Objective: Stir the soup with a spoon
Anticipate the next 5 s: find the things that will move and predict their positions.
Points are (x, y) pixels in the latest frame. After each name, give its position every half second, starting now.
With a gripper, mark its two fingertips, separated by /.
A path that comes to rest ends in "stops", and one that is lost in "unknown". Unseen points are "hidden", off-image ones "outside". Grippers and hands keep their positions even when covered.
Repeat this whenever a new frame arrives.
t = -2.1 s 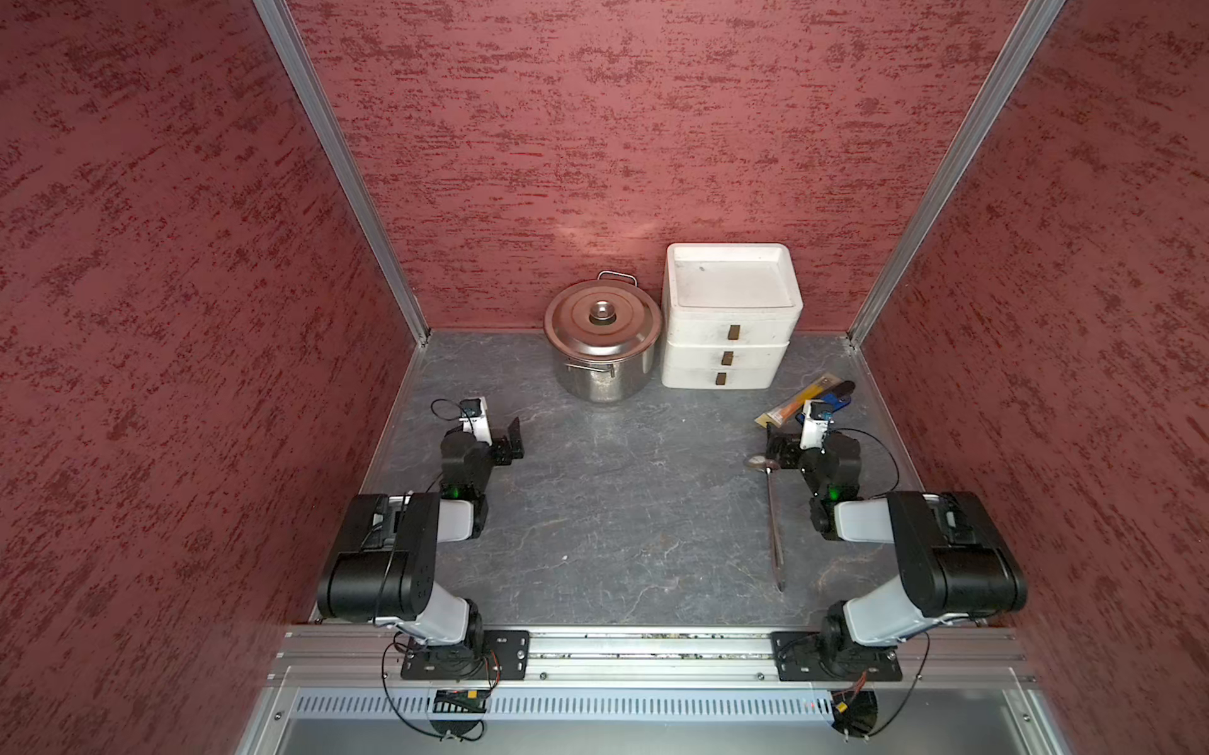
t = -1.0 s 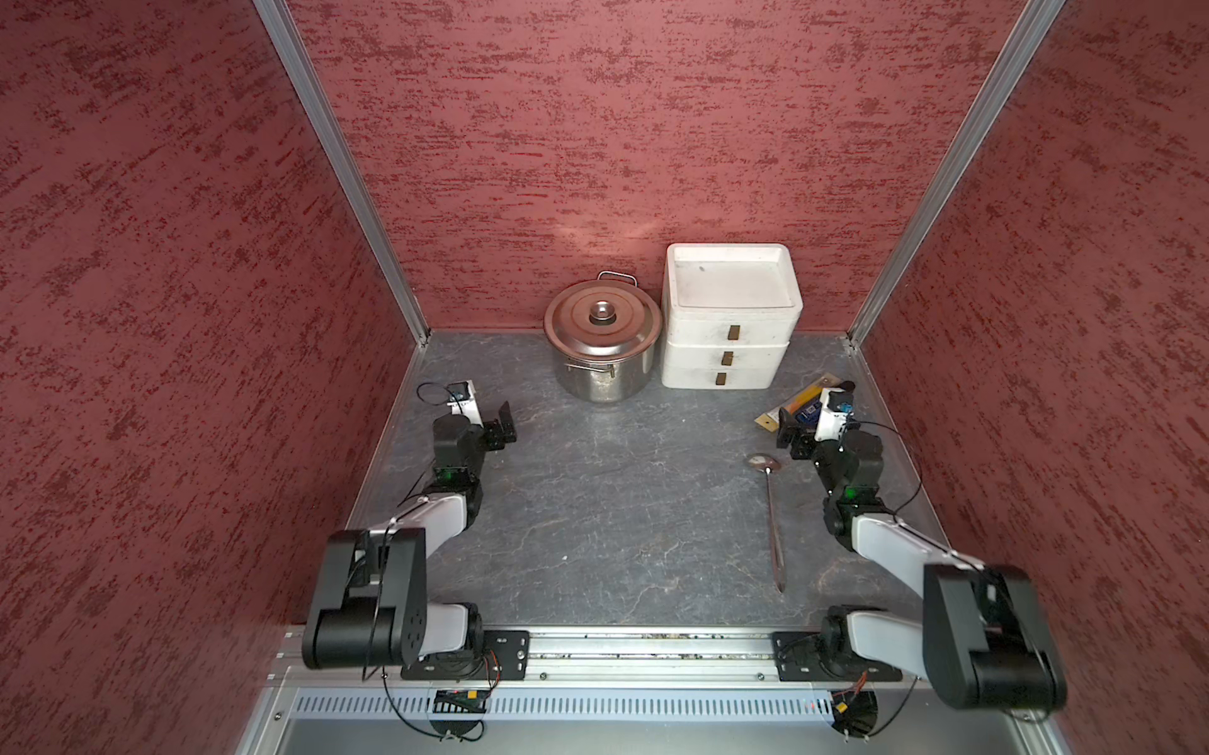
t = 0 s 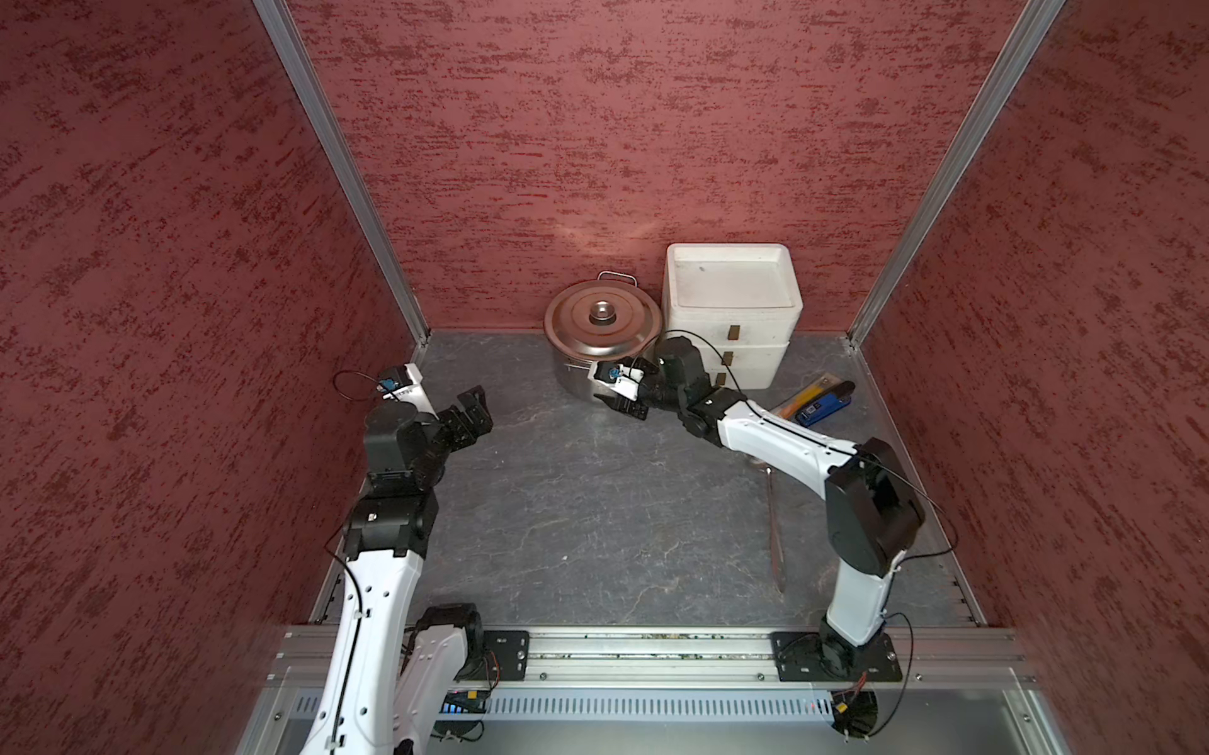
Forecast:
stainless steel stock pot: (603, 342) (603, 342) (602, 345) (600, 353) (598, 361) (611, 393) (645, 460) (684, 462) stops
round steel pot lid: (603, 317) (603, 317) (602, 321) (600, 329) (598, 338) (611, 371) (645, 439) (684, 447) stops
robot's left gripper: (432, 409)/(481, 390) (424, 420)/(476, 401) (421, 420)/(474, 401) (418, 419)/(472, 402) (415, 418)/(470, 400) (403, 416)/(459, 397) (410, 418)/(464, 397) (435, 412)/(488, 399) (497, 408)/(549, 412) (590, 422)/(643, 431) (654, 438)/(707, 450)
robot's right gripper: (599, 392)/(607, 366) (592, 376)/(596, 358) (593, 374)/(595, 363) (594, 372)/(596, 362) (595, 368)/(596, 364) (593, 434)/(592, 430) (664, 519)/(664, 514) (697, 525)/(697, 521) (703, 557)/(705, 512) (719, 446)/(763, 419) (795, 447)/(841, 466)

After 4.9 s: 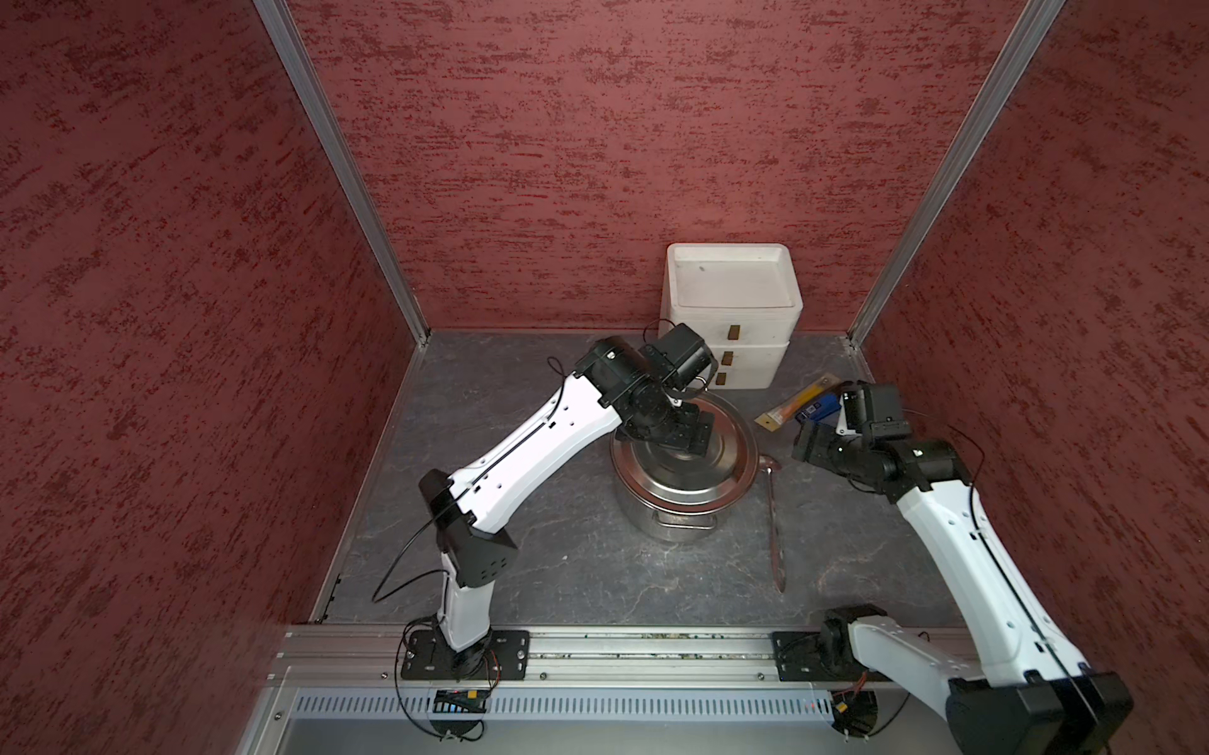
round steel pot lid: (684, 447) (684, 447) (684, 447) (684, 447) (684, 447) (688, 440) (576, 399) (497, 411) (504, 423) stops
robot's left gripper: (647, 435)/(701, 447) (660, 439)/(711, 453) (667, 432)/(712, 447) (672, 430)/(710, 442) (672, 435)/(700, 447) (672, 428)/(702, 441) (563, 374)/(598, 377) (477, 408)/(506, 400) (490, 422)/(514, 414) (486, 422)/(517, 411) (465, 405)/(508, 389)
robot's right gripper: (797, 440)/(844, 457) (790, 456)/(833, 477) (790, 456)/(831, 477) (790, 456)/(831, 477) (791, 458)/(830, 478) (792, 459)/(830, 480) (790, 457)/(829, 477) (789, 457)/(829, 476) (790, 469)/(829, 490) (785, 488)/(823, 511) (769, 498)/(805, 519)

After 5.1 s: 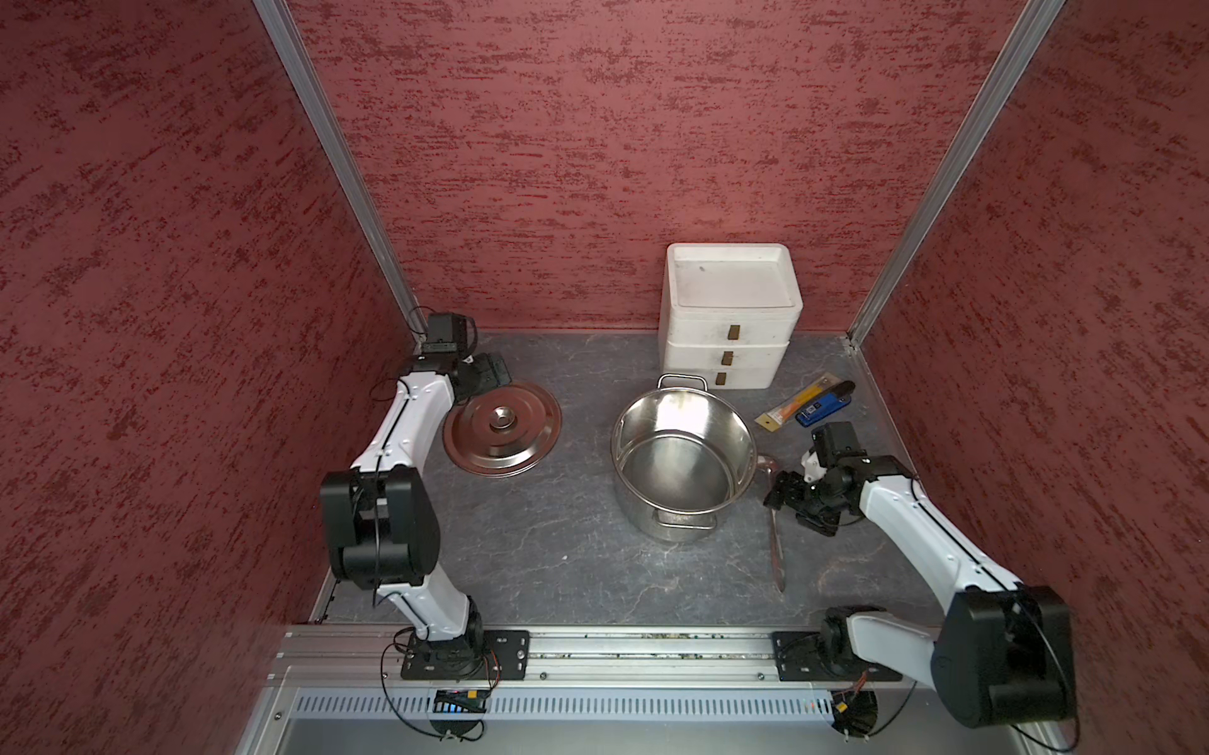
long metal spoon: (771, 517) (771, 517) (768, 519) (785, 498) (777, 457) (736, 449) (731, 447) (725, 445) (656, 453) (648, 436) (676, 454)
robot's left gripper: (459, 392)/(502, 374) (444, 368)/(495, 357) (460, 367)/(512, 372) (536, 374)/(580, 409) (665, 421)/(674, 486) (722, 465)/(713, 520) (741, 489)/(738, 503) (741, 473)/(741, 476) (697, 402)/(699, 405) (676, 388)/(678, 390) (707, 365)/(709, 367)
robot's right gripper: (766, 501)/(799, 520) (759, 498)/(777, 507) (761, 496)/(764, 498) (784, 491)/(786, 492) (759, 412)/(759, 413) (711, 409)/(711, 411) (692, 419)/(692, 420) (689, 410)/(693, 430) (779, 441)/(796, 462) (796, 457)/(818, 478) (812, 469)/(835, 491)

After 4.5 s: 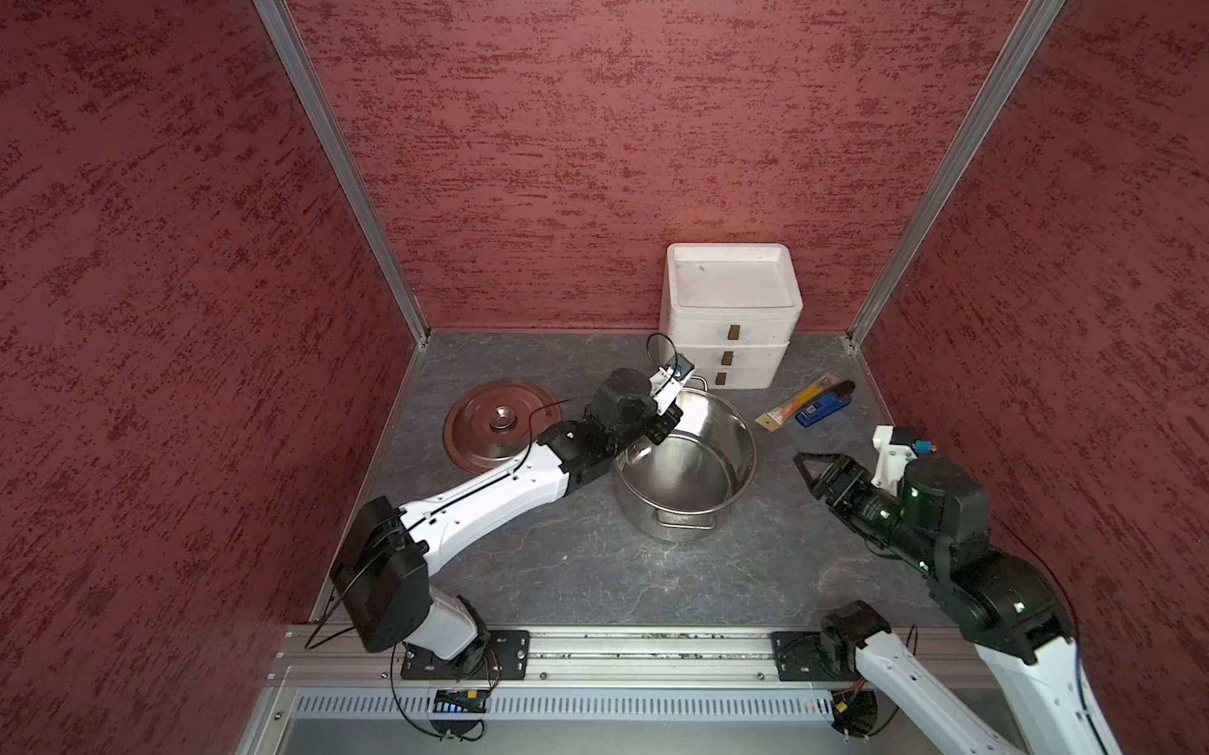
long metal spoon: (648, 436) (676, 454) (705, 472) (700, 475) (647, 455) (675, 456) (723, 463) (696, 475) (657, 476) (648, 430) (707, 427)
robot's left gripper: (676, 388)/(678, 390) (708, 365)/(709, 367) (764, 389)/(766, 392) (755, 445)/(757, 447) (673, 409)/(675, 410) (692, 363)/(694, 364) (778, 398)/(780, 401) (768, 455)/(769, 458) (680, 416)/(682, 418) (674, 373)/(676, 374) (745, 376)/(746, 378)
robot's right gripper: (796, 457)/(818, 478) (813, 469)/(836, 491) (823, 474)/(846, 497) (810, 478)/(834, 500) (802, 472)/(826, 494) (802, 475)/(838, 506) (811, 479)/(846, 511) (806, 482)/(842, 513) (790, 469)/(825, 499) (795, 466)/(830, 497) (800, 471)/(835, 502)

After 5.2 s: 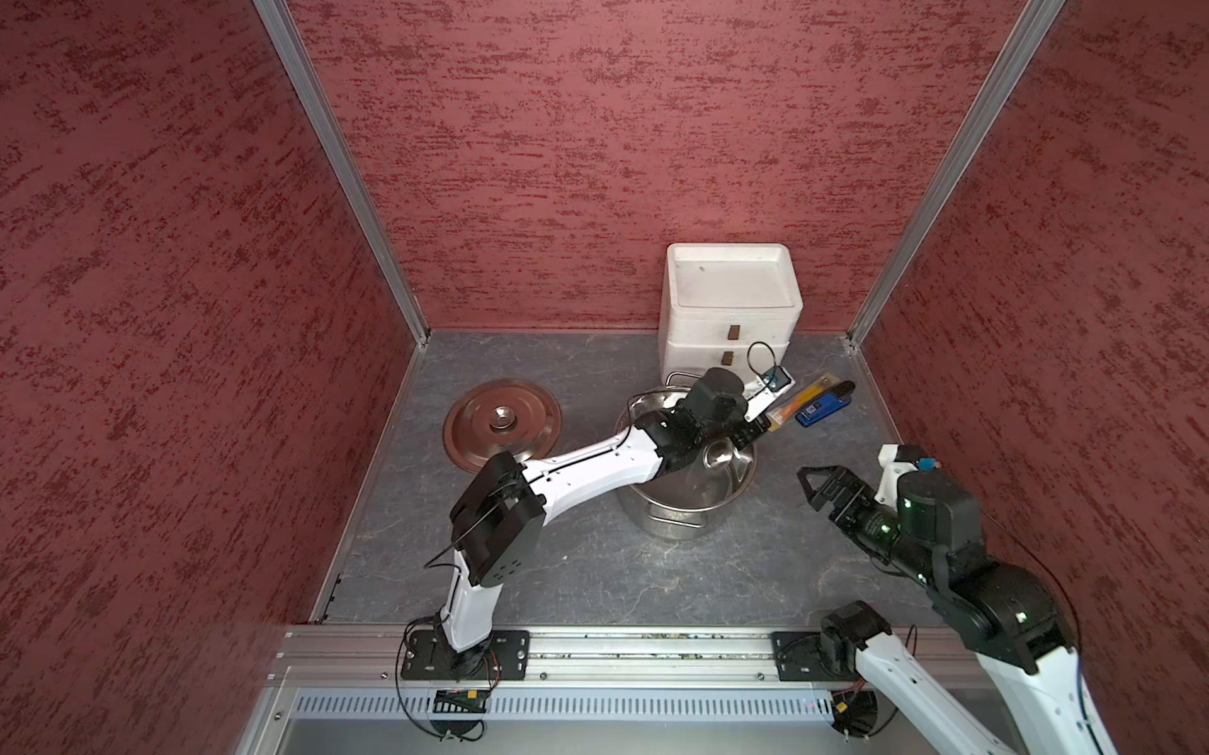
long metal spoon: (723, 449) (702, 482) (659, 473) (659, 435) (711, 442) (711, 478) (668, 480) (650, 448) (676, 452) (714, 484) (679, 492)
robot's left gripper: (769, 401)/(771, 403) (755, 450)/(756, 453) (682, 427)/(684, 429) (678, 378)/(680, 380) (752, 388)/(754, 390) (765, 451)/(766, 453) (702, 449)/(703, 451) (667, 392)/(669, 393) (718, 376)/(720, 377) (770, 436)/(771, 438) (716, 455)/(717, 457)
robot's right gripper: (801, 472)/(836, 503) (797, 472)/(832, 503) (787, 466)/(822, 497) (790, 458)/(825, 489) (800, 464)/(834, 496) (798, 465)/(832, 498) (788, 461)/(822, 493) (784, 456)/(817, 488) (796, 461)/(829, 493) (802, 466)/(834, 499) (795, 469)/(826, 503)

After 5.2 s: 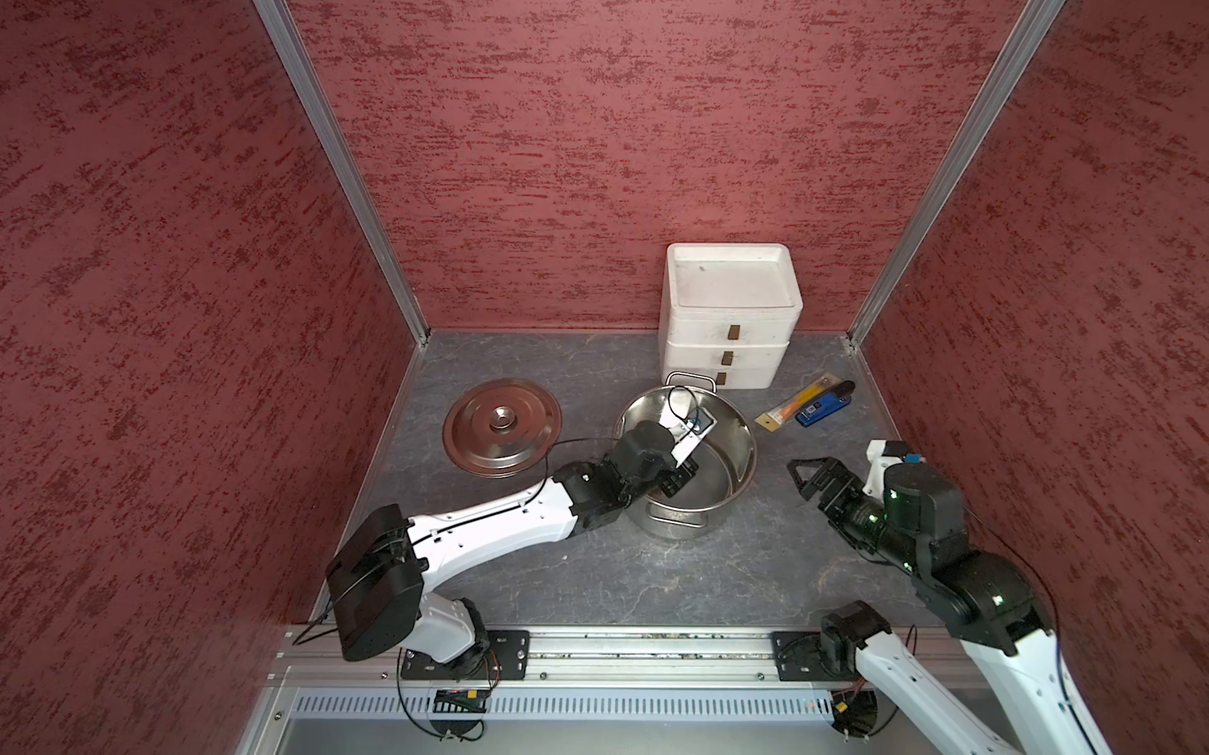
long metal spoon: (659, 487) (638, 445) (664, 464) (689, 483) (697, 484) (679, 459) (661, 434) (663, 454) (664, 475) (666, 475) (670, 443)
robot's left gripper: (691, 440)/(692, 442) (665, 389)/(667, 390) (731, 375)/(732, 377) (771, 437)/(773, 440) (721, 454)/(722, 456) (666, 410)/(668, 412) (694, 379)/(696, 381) (759, 399)/(760, 400) (747, 450)/(748, 452) (674, 424)/(675, 426) (673, 374)/(675, 376)

